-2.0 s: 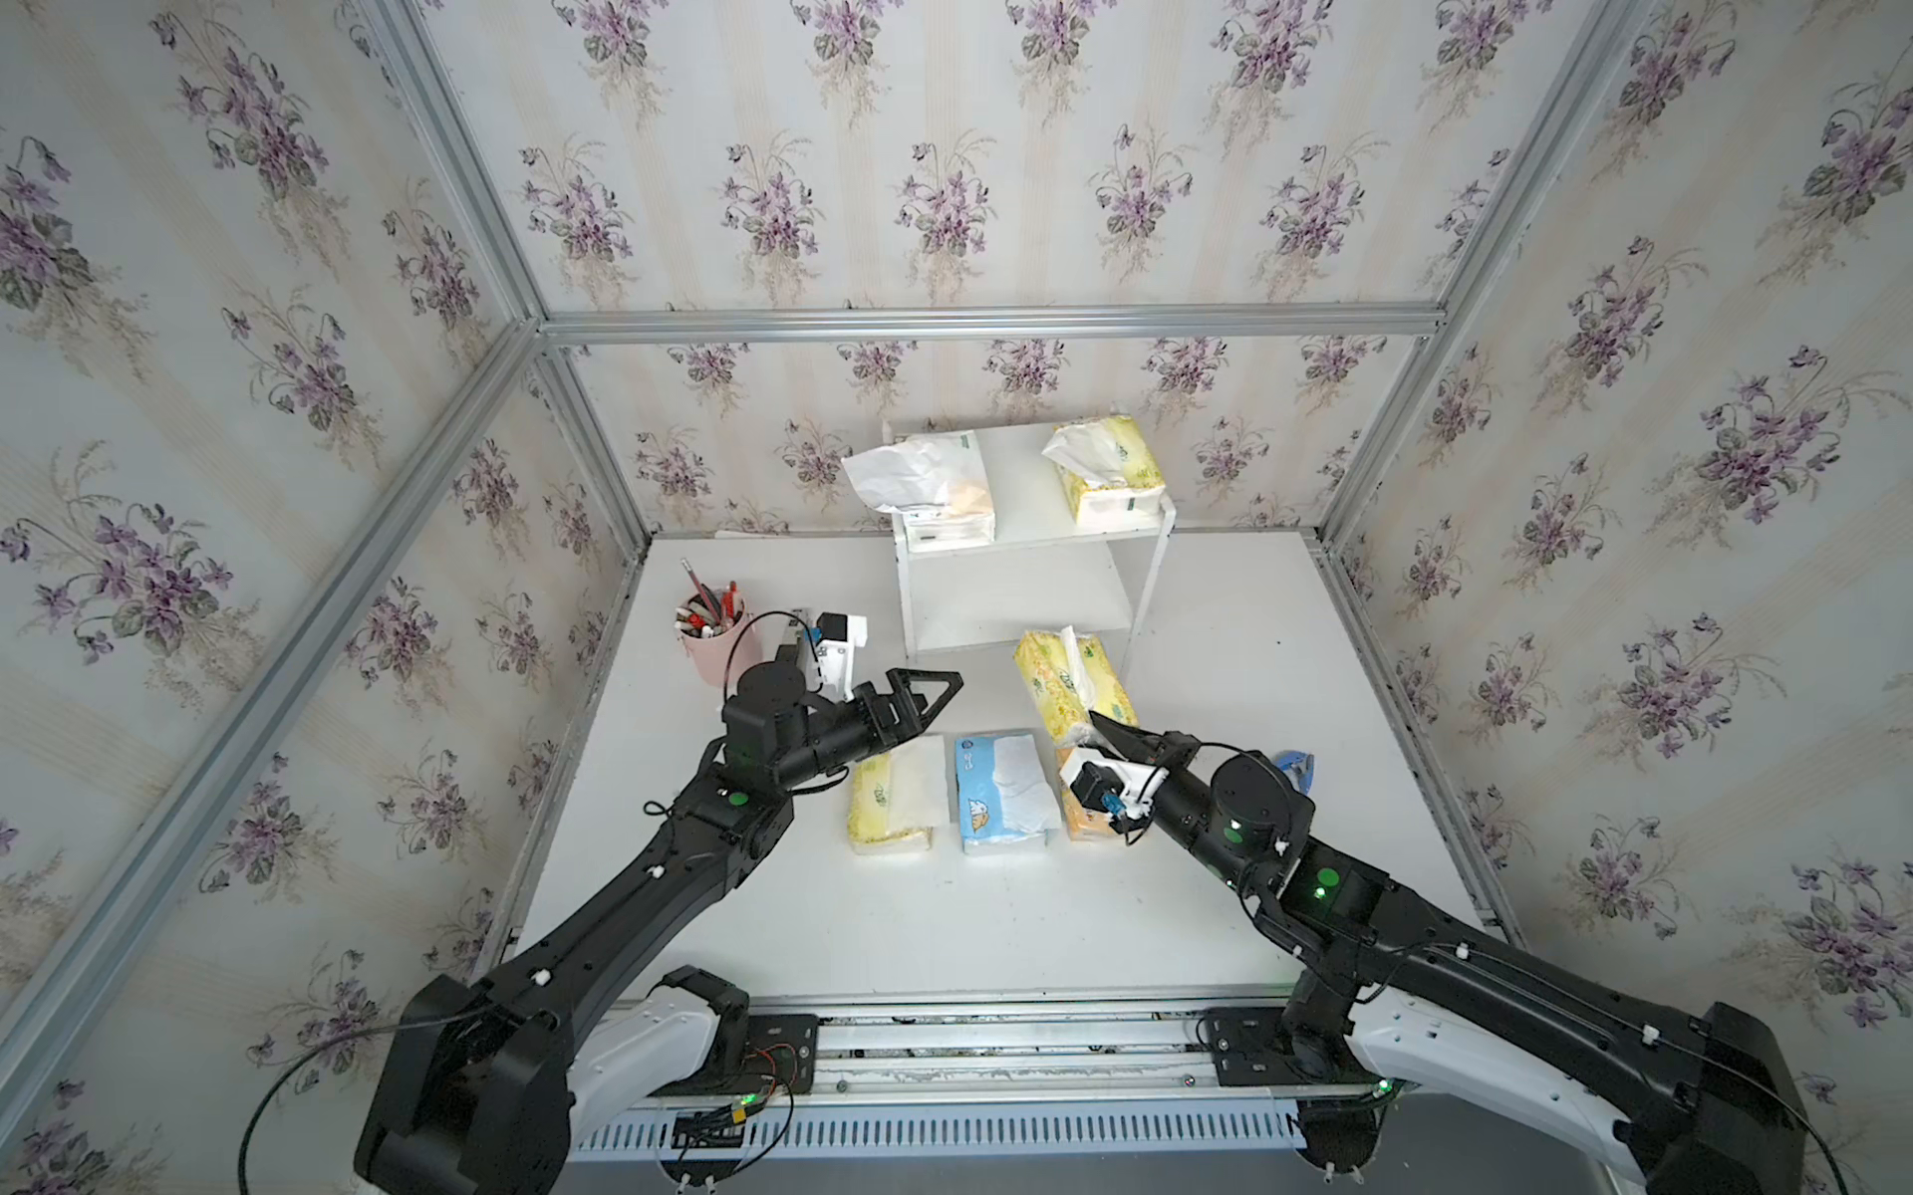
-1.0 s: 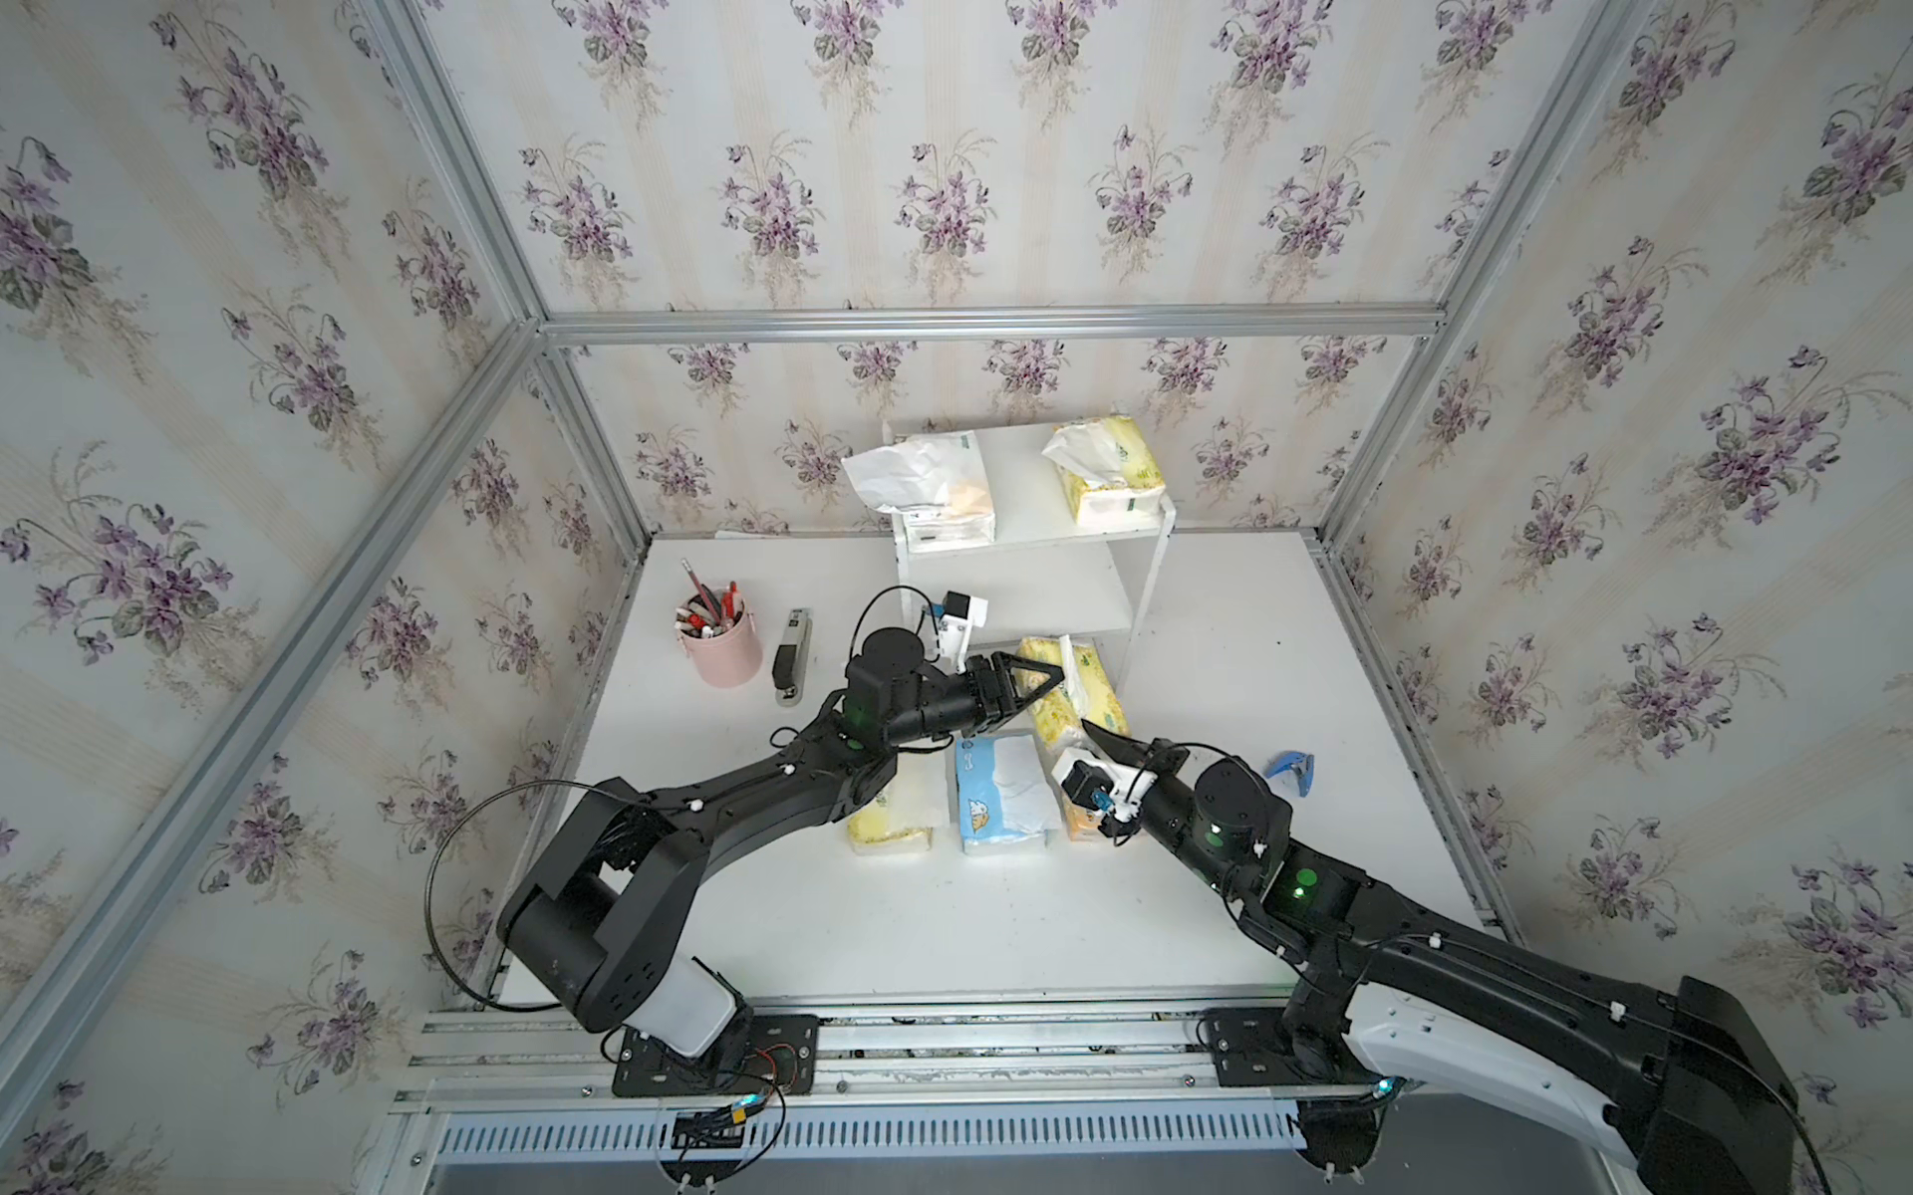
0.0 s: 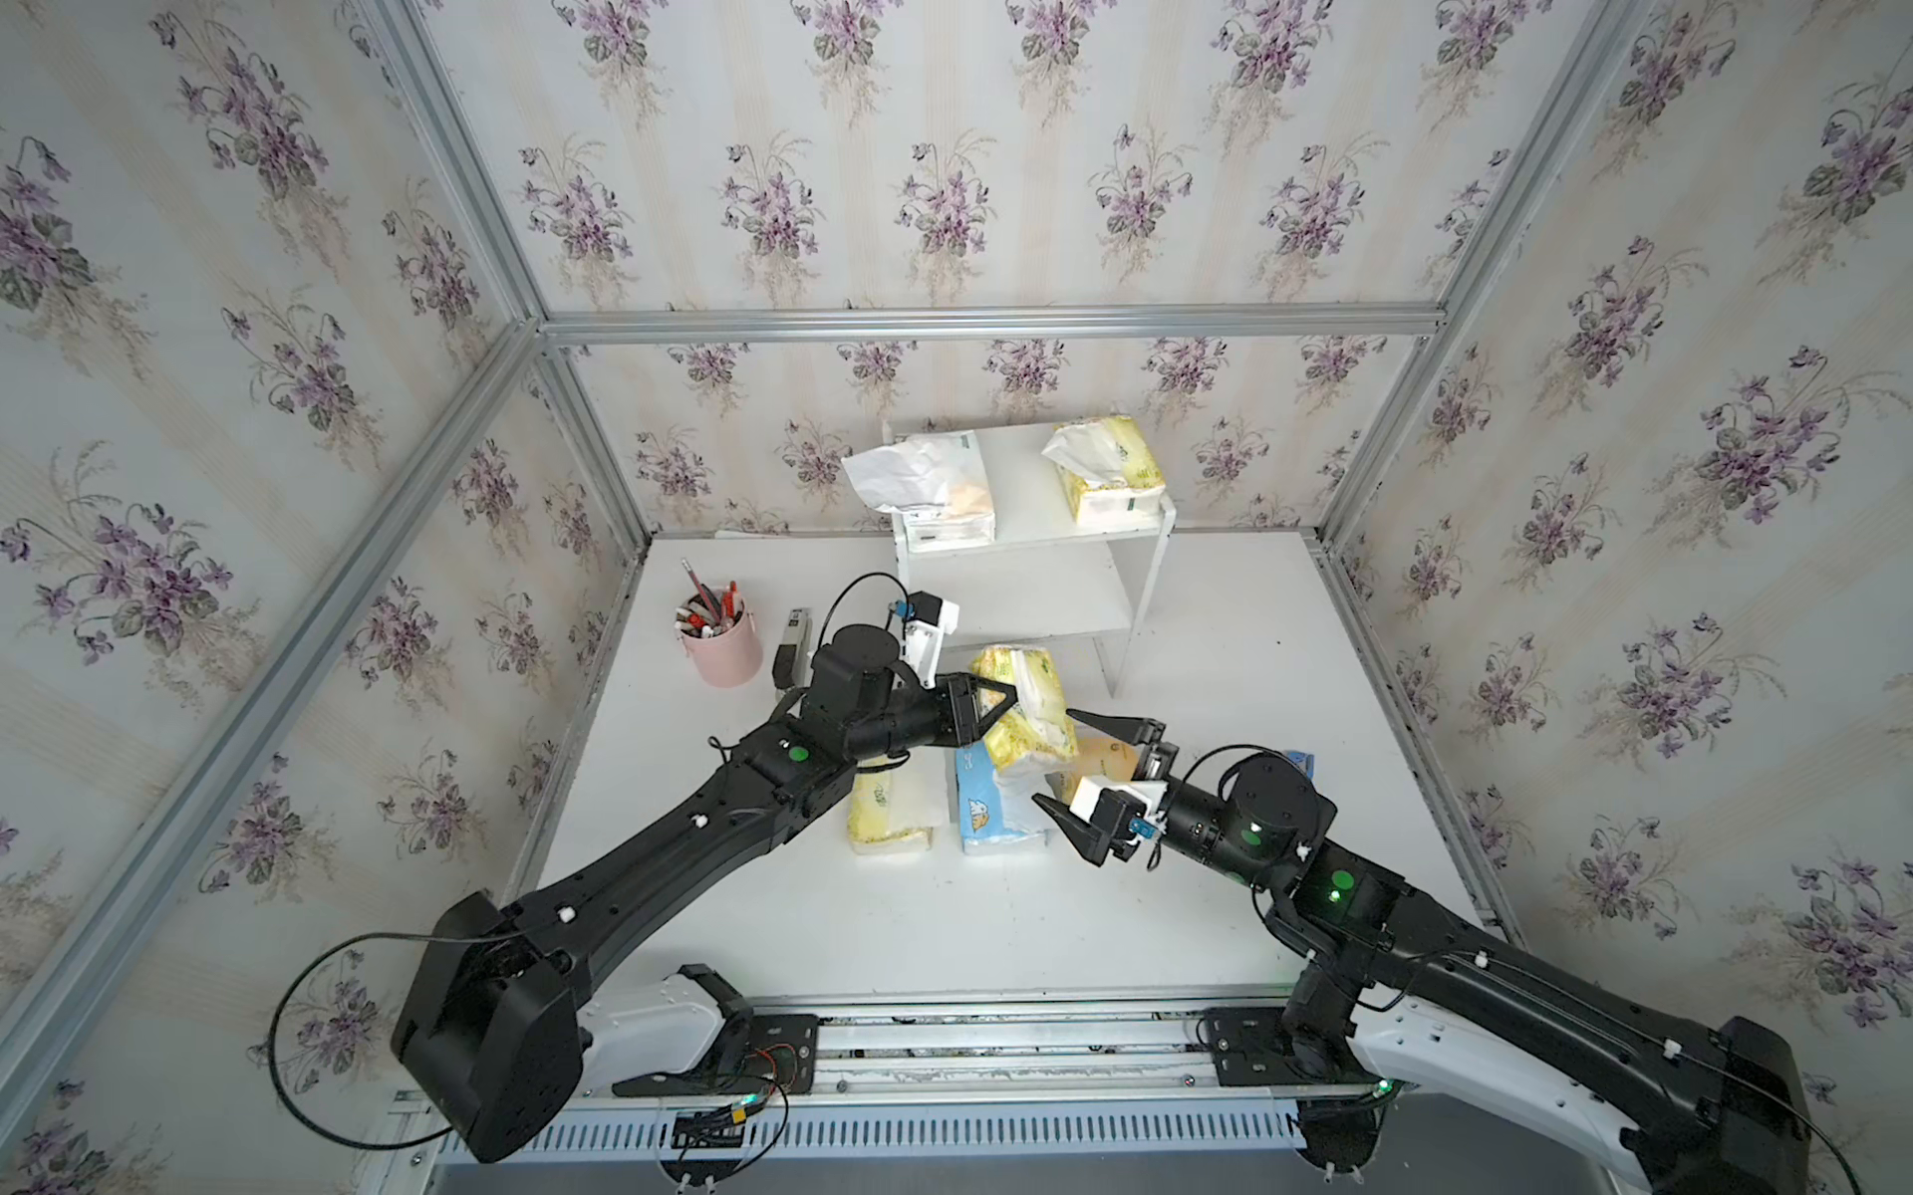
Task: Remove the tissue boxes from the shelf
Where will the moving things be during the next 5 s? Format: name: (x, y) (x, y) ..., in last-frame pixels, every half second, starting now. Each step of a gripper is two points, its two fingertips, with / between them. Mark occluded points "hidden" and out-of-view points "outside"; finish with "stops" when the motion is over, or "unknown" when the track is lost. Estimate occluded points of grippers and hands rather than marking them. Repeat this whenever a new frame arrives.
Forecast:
yellow tissue pack: (1025, 705) (956, 762) (931, 851) (922, 889) (930, 887) (918, 893) (903, 905) stops
robot's left gripper: (1002, 694)/(1017, 693) (937, 744)/(955, 748) (902, 850)/(920, 852) (907, 871)/(925, 871) (907, 869)/(928, 868) (892, 870)/(926, 870) (860, 877)/(907, 875) (846, 891)/(894, 886) (817, 847)/(889, 836) (793, 776)/(863, 744) (814, 769)/(867, 726)
robot's right gripper: (1036, 792)/(1069, 712) (1066, 705)/(1123, 634) (1091, 675)/(1166, 610) (1101, 668)/(1179, 608) (1099, 670)/(1175, 609) (1096, 676)/(1170, 614) (1099, 675)/(1175, 614) (1104, 674)/(1180, 614) (1109, 670)/(1187, 611) (1086, 644)/(1153, 572) (1024, 573)/(1068, 499)

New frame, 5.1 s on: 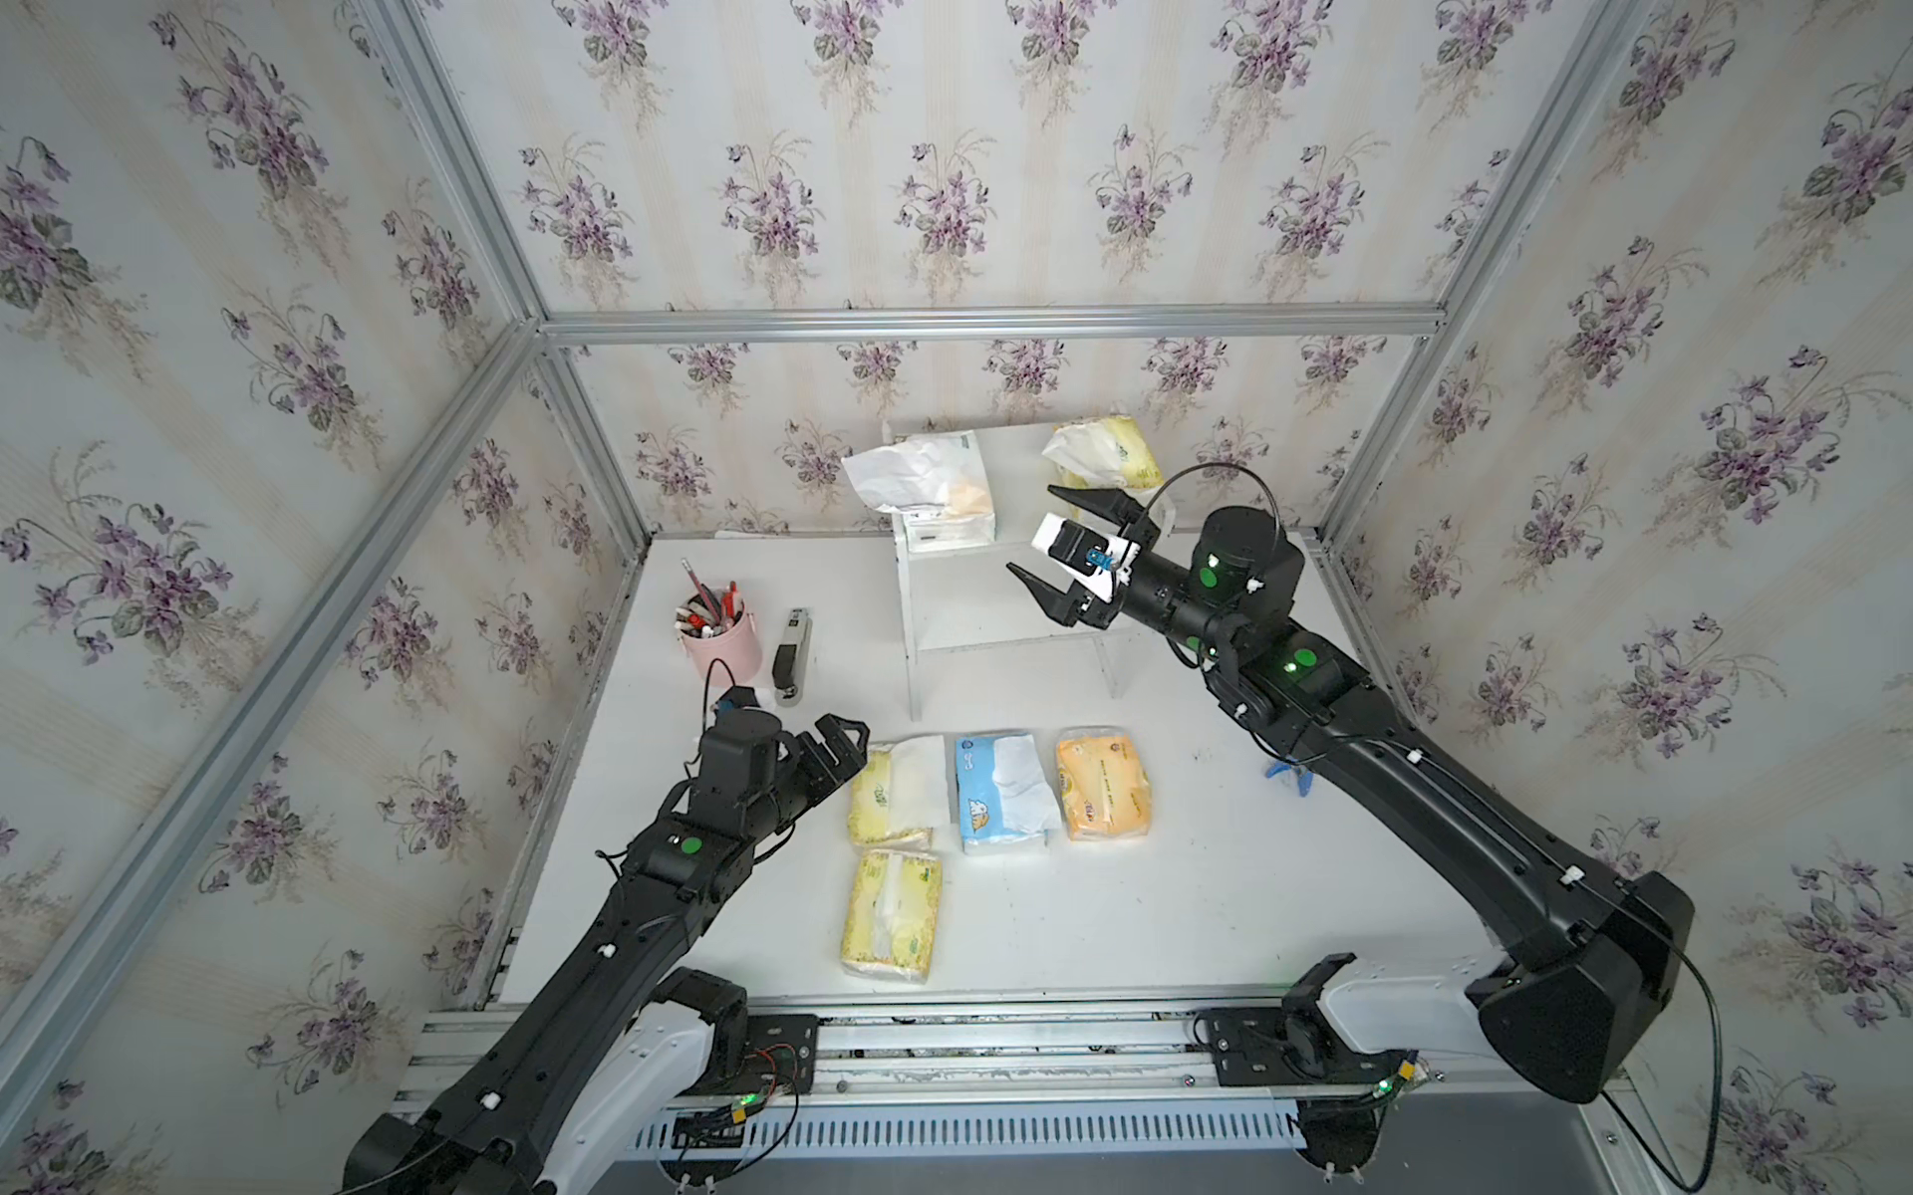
white tissue pack: (939, 490) (939, 490) (939, 490) (956, 487) (986, 505) (1013, 547) (1001, 606) (994, 611) (986, 615) (979, 620) (989, 642)
robot's left gripper: (813, 772)/(865, 729) (816, 783)/(868, 739) (821, 788)/(874, 745) (828, 788)/(880, 745) (855, 739)/(901, 702) (874, 679)/(908, 656) (920, 648)/(943, 635) (950, 648)/(969, 639) (960, 644)/(969, 641) (942, 650)/(952, 651) (947, 694)/(960, 703)
robot's right gripper: (1010, 564)/(1050, 492) (959, 548)/(984, 484) (948, 536)/(965, 493) (963, 532)/(970, 513) (989, 554)/(992, 545) (1019, 601)/(1022, 593) (1016, 658)/(1018, 649) (1004, 674)/(1005, 667) (1002, 676)/(1004, 667) (1033, 686)/(1053, 628) (1075, 687)/(1101, 630)

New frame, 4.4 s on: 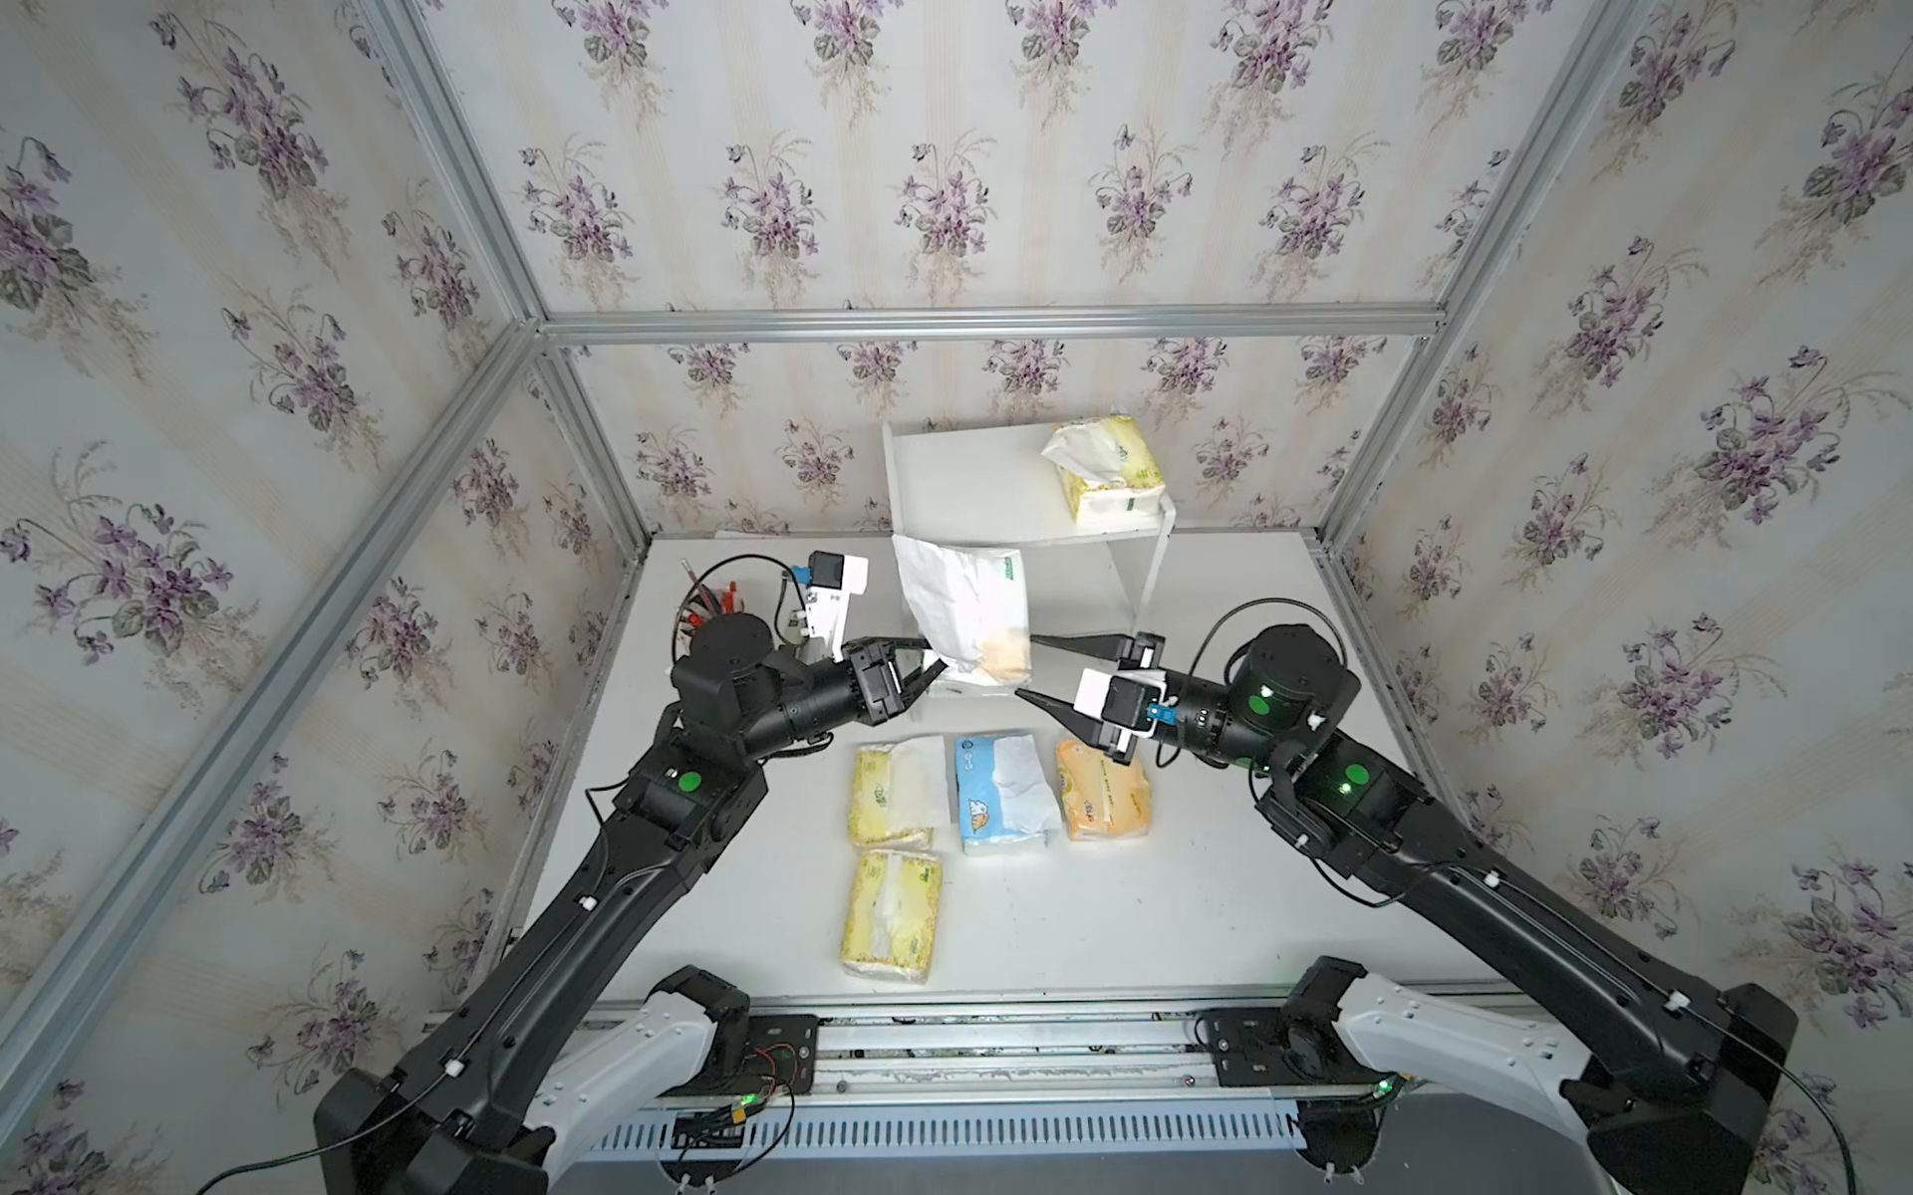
white tissue pack: (977, 615) (987, 638) (997, 660) (1007, 693) (1023, 769) (1036, 860) (1018, 897) stops
robot's left gripper: (946, 647)/(956, 647) (948, 688)/(960, 697) (960, 697)/(972, 708) (971, 695)/(983, 707) (941, 671)/(978, 713) (848, 652)/(921, 690) (832, 653)/(908, 675) (833, 654)/(910, 674) (834, 653)/(911, 672) (826, 655)/(905, 672) (841, 669)/(915, 685)
robot's right gripper: (1018, 687)/(1033, 637) (1072, 686)/(1102, 620) (1049, 687)/(1060, 667) (1021, 689)/(1026, 681) (1039, 729)/(1042, 725) (1057, 869)/(1061, 868) (1044, 904)/(1051, 905) (1025, 908)/(1036, 909) (1017, 904)/(1039, 906) (1041, 867)/(1072, 863) (1070, 744)/(1119, 710)

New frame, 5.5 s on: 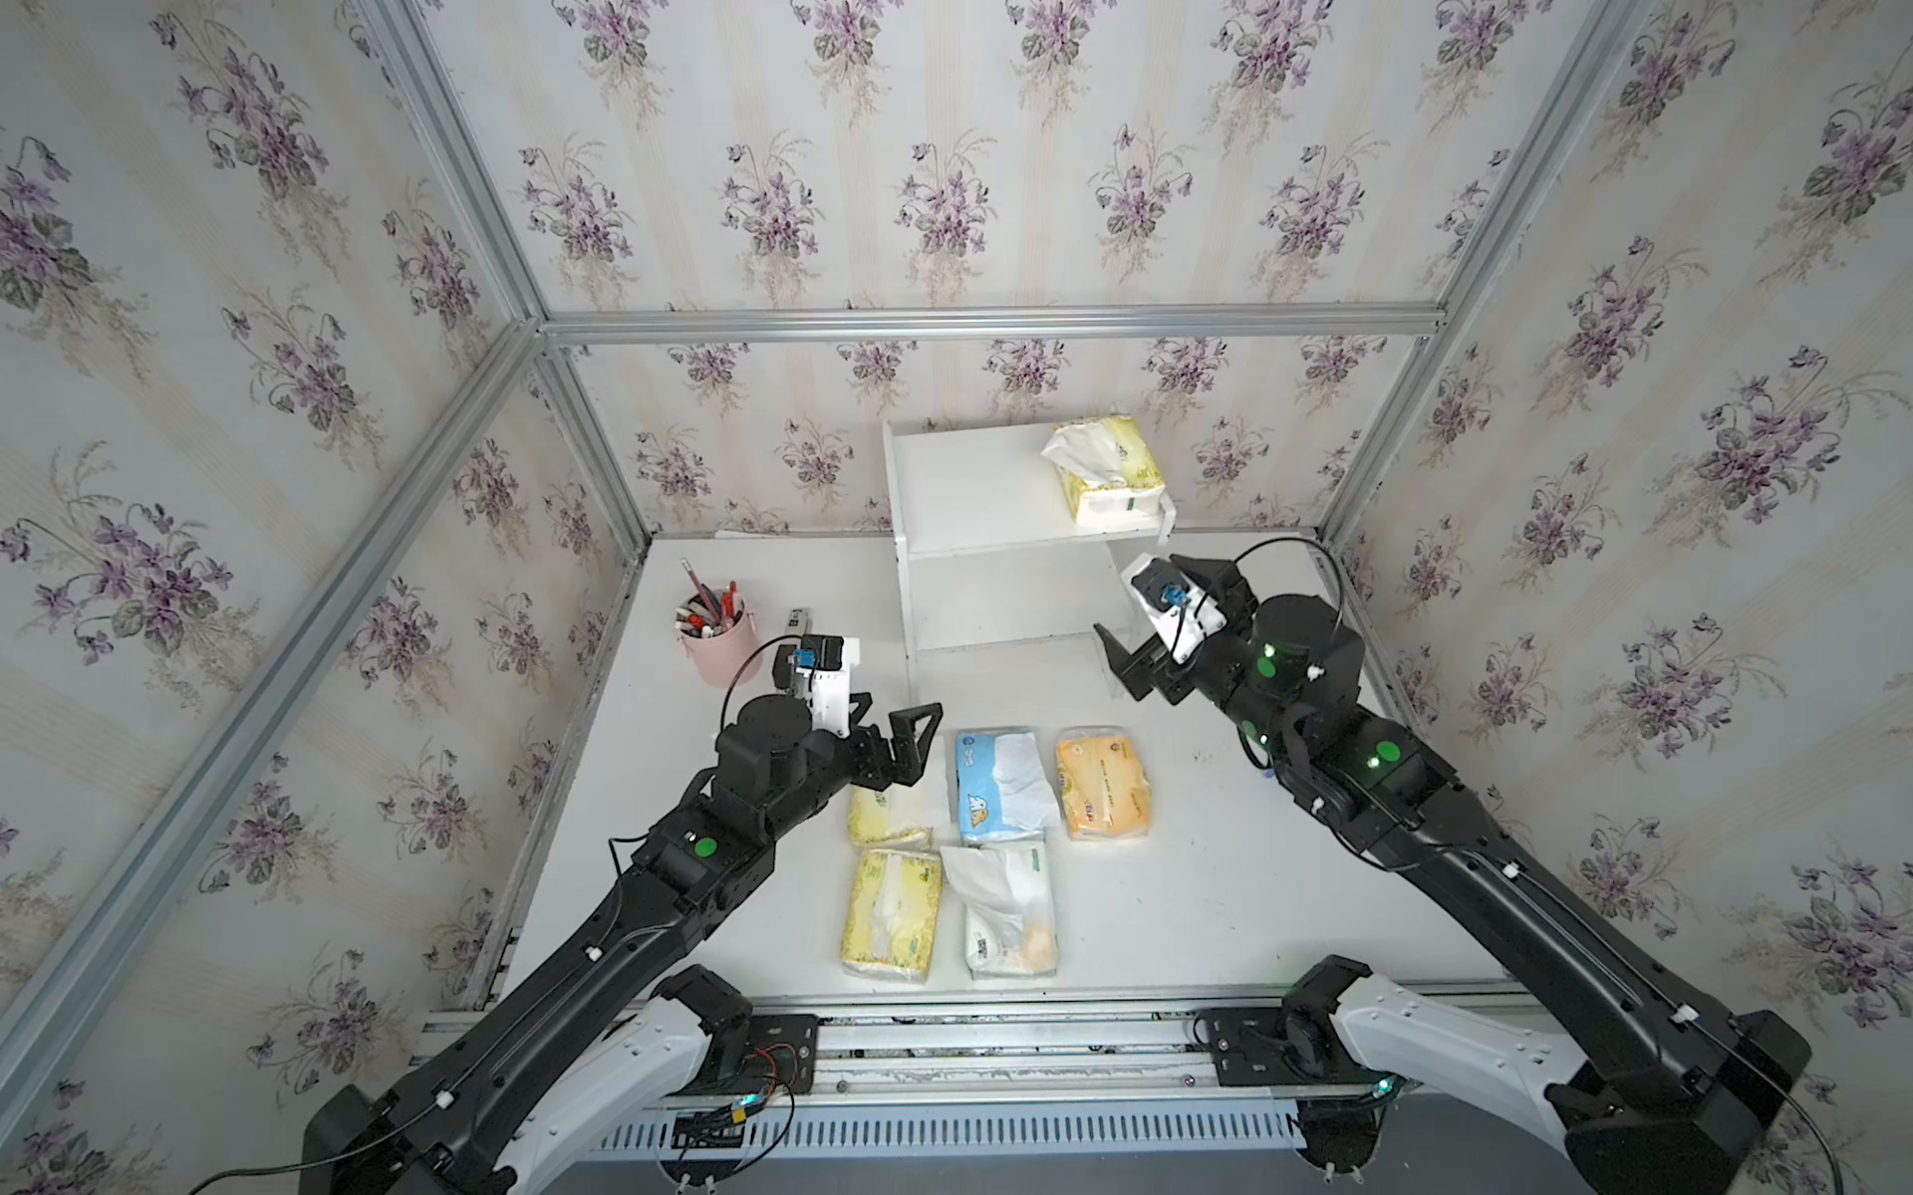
yellow pack with protruding tissue: (1109, 472) (1109, 472) (1109, 472) (1102, 472) (1093, 481) (1089, 500) (1097, 558) (1116, 660) (1129, 777) (1139, 863) (1133, 880)
robot's left gripper: (872, 697)/(939, 709) (873, 698)/(940, 708) (877, 698)/(944, 707) (878, 697)/(945, 705) (876, 695)/(943, 703) (872, 695)/(939, 703) (859, 692)/(928, 699) (833, 683)/(907, 692) (850, 671)/(924, 685) stops
robot's right gripper: (1100, 625)/(1173, 561) (1172, 465)/(1243, 431) (1154, 442)/(1192, 438) (1128, 459)/(1154, 458) (1113, 468)/(1120, 468) (1122, 481)/(1125, 481) (1142, 533)/(1145, 532) (1169, 640)/(1171, 640) (1171, 757)/(1173, 758) (1174, 846)/(1176, 848) (1166, 869)/(1168, 871)

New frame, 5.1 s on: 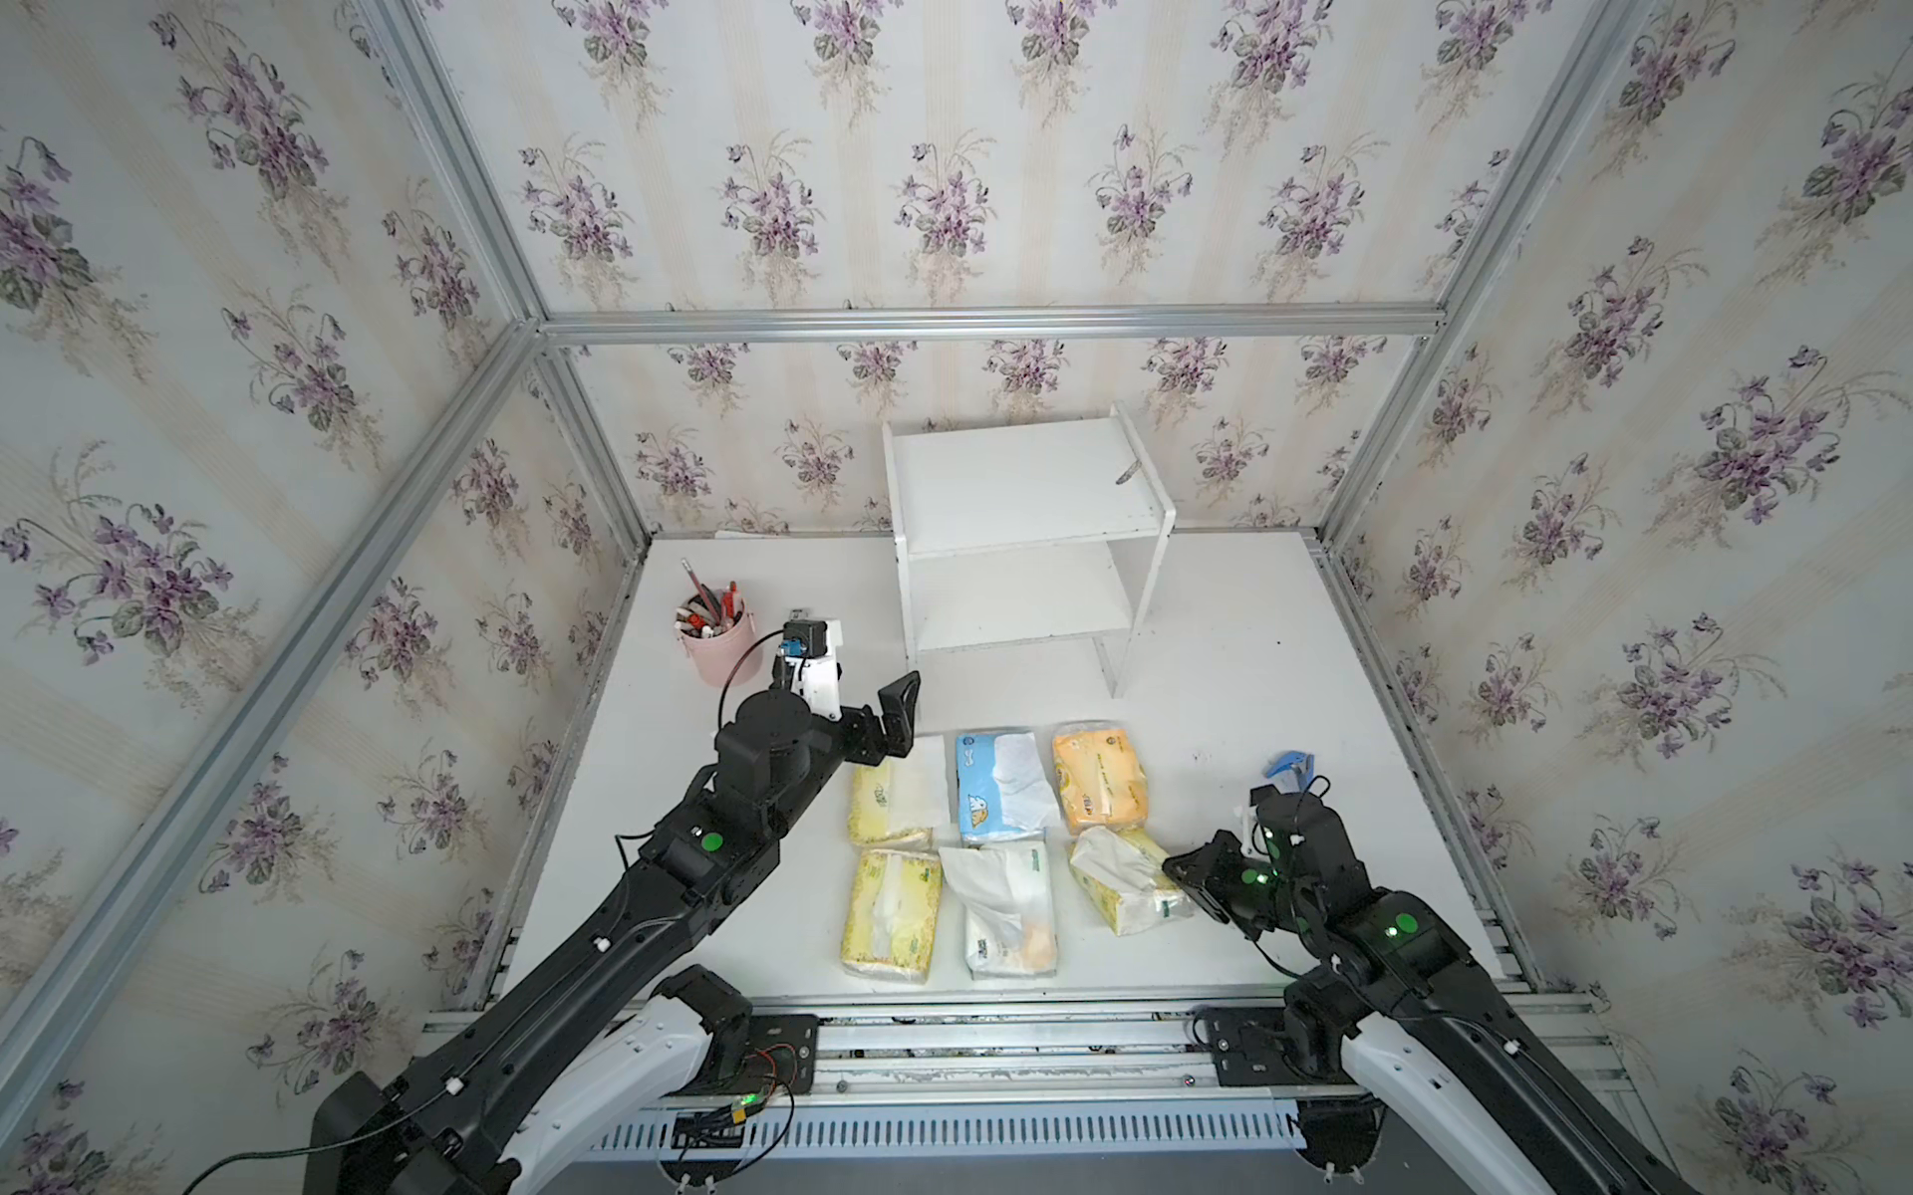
robot's left gripper: (841, 667)/(917, 676) (838, 666)/(914, 674) (823, 666)/(901, 672) (715, 692)/(795, 667) (670, 712)/(751, 685) (679, 734)/(757, 716) (701, 702)/(779, 697) (720, 704)/(795, 706) (713, 692)/(787, 690) stops
robot's right gripper: (1167, 866)/(1169, 868) (1160, 860)/(1169, 870) (1169, 836)/(1187, 852) (1174, 711)/(1241, 719) (1248, 666)/(1326, 682) (1236, 671)/(1314, 674) (1240, 648)/(1321, 648) (1230, 694)/(1308, 694) (1218, 708)/(1292, 707) (1215, 676)/(1287, 681) (1214, 677)/(1286, 683)

